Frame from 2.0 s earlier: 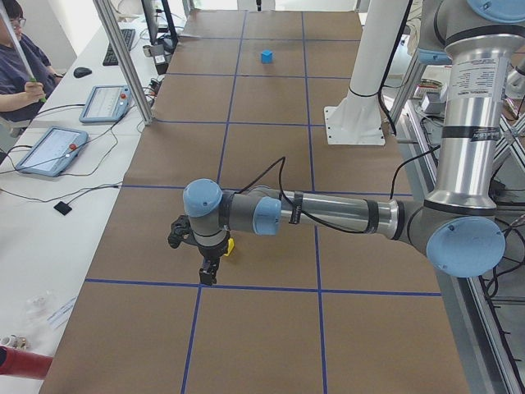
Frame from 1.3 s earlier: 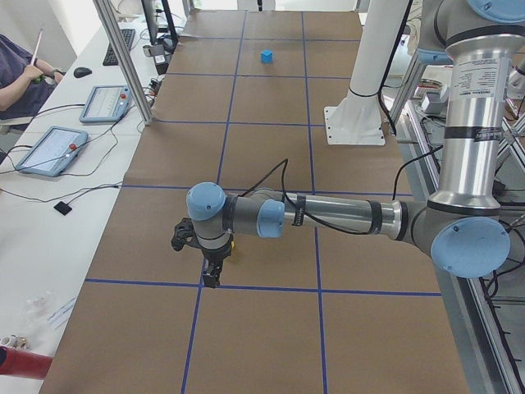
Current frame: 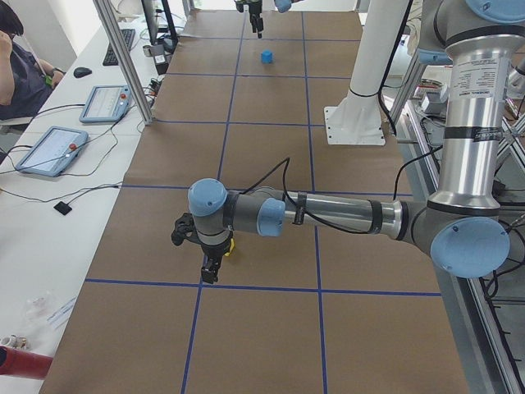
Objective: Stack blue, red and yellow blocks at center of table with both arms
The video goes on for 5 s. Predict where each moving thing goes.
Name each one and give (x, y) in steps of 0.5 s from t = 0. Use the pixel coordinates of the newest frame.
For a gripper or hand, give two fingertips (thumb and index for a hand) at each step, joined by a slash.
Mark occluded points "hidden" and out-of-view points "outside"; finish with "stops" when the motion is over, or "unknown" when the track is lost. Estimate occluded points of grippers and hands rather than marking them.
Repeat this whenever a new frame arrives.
blue block: (267, 57) (267, 57) (267, 57) (267, 57) (267, 57) (262, 54) (258, 51) (254, 57) (249, 79) (245, 102) (245, 111)
human hand on the left: (7, 34)/(3, 31) (16, 34)/(21, 28) (16, 33)/(19, 27) (16, 31)/(16, 25) (16, 30)/(12, 24) outside outside outside outside outside outside
robot's right gripper: (262, 42)/(256, 37) (268, 47)/(259, 42) (270, 57)/(261, 52) (267, 61)/(258, 56) (269, 61)/(260, 56) (268, 61)/(263, 58) (265, 56)/(260, 53) (248, 57)/(245, 53) (233, 89)/(233, 84) (237, 110)/(238, 104) (245, 120)/(245, 113)

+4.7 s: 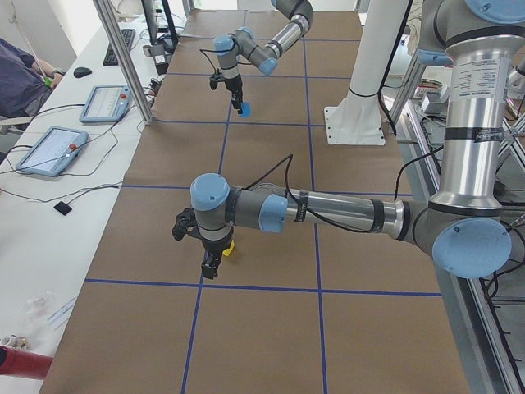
blue block: (244, 109) (246, 112) (248, 115) (250, 118) stops
robot's left gripper: (214, 275)/(226, 248) (214, 275)/(226, 249) (214, 275)/(226, 249) (214, 275)/(226, 249) (208, 266)/(221, 241) (212, 232)/(222, 209) (236, 200)/(236, 179) (234, 214)/(231, 195) (232, 219)/(230, 201) (239, 220)/(237, 202) (248, 217)/(246, 199)
robot's right gripper: (240, 114)/(241, 108) (245, 121)/(246, 115) (247, 123)/(247, 117) (247, 123)/(248, 117) (246, 121)/(247, 111) (238, 100)/(240, 91) (234, 84)/(235, 75) stops

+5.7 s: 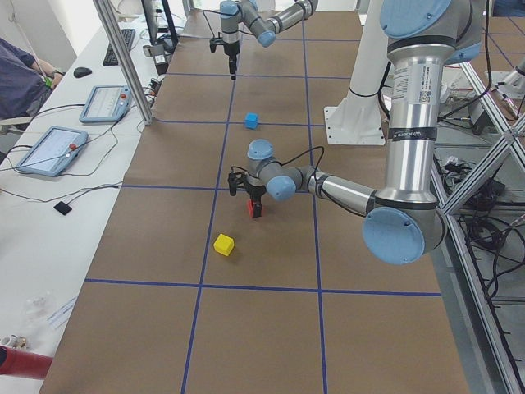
red block: (255, 208) (255, 180) (255, 152) (255, 134) (255, 121) (254, 108) (253, 109) (251, 110) stops
robot's left gripper: (255, 217)/(253, 200) (258, 211)/(257, 200) (258, 171)/(258, 162) (257, 120)/(258, 113) (256, 111)/(258, 104) (253, 113)/(257, 107) (252, 113)/(256, 107) (251, 115)/(255, 108) (247, 117)/(251, 110) (248, 117)/(251, 111) (249, 119)/(254, 108)
robot's right gripper: (234, 81)/(235, 73) (234, 81)/(235, 72) (233, 73)/(233, 65) (230, 61)/(231, 52) (230, 51)/(231, 42) stops

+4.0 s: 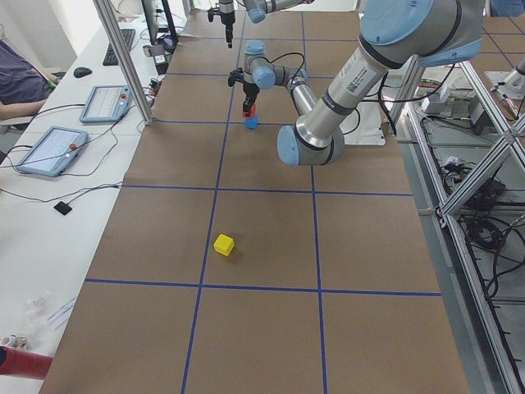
robot's left gripper: (247, 117)/(251, 110) (248, 117)/(251, 111) (249, 119)/(254, 108) (247, 110)/(252, 98) (231, 117)/(238, 104) (207, 181)/(217, 164) (192, 221)/(204, 203) (194, 237)/(207, 219) (199, 246)/(210, 227) (199, 247)/(209, 227) (206, 249)/(216, 230)

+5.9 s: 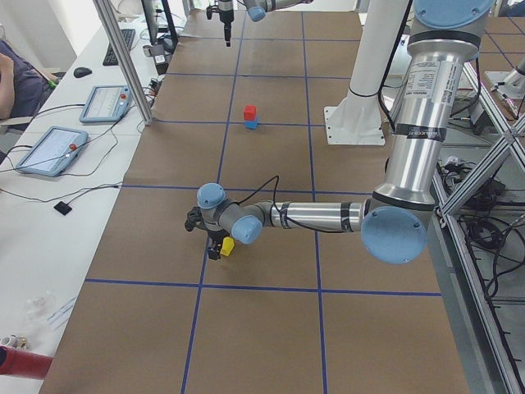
yellow block: (224, 245) (225, 227) (225, 209) (228, 185) (234, 149) (240, 113) (245, 93) (247, 97) (249, 100) stops
robot's left gripper: (218, 257)/(227, 237) (221, 255)/(228, 237) (226, 237)/(231, 225) (222, 178)/(226, 168) (232, 112)/(234, 105) (244, 95)/(246, 88) (246, 101)/(248, 94) (250, 104)/(252, 97) stops

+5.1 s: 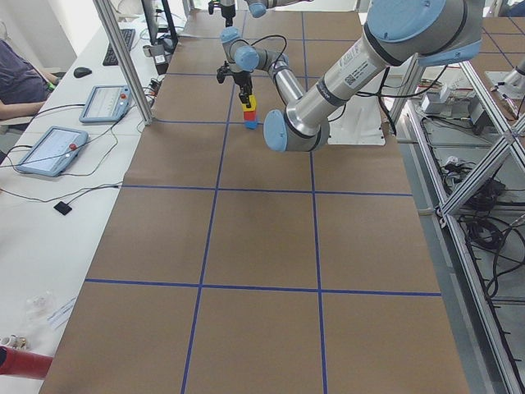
human hand on the left: outside outside outside outside outside outside (38, 77)/(43, 82) (29, 71)/(34, 77) (20, 66)/(25, 71) stops
human hand on the right: (54, 81)/(57, 85) (54, 81)/(57, 85) (54, 81)/(57, 85) (54, 81)/(57, 85) (53, 81)/(56, 85) (49, 79)/(54, 85) (43, 76)/(49, 83) (34, 72)/(40, 78) (26, 67)/(31, 73) stops
robot's left gripper: (249, 108)/(251, 101) (248, 109)/(252, 97) (245, 99)/(250, 86) (236, 134)/(243, 119) (209, 210)/(222, 191) (192, 278)/(208, 254) (193, 299)/(209, 272) (210, 287)/(220, 258) (216, 280)/(224, 251) stops
robot's right gripper: (231, 44)/(232, 36) (231, 44)/(232, 36) (230, 41)/(231, 33) (229, 38)/(230, 30) (233, 31)/(235, 22) (245, 19)/(246, 12) (252, 14)/(254, 8) (256, 12)/(259, 7) stops

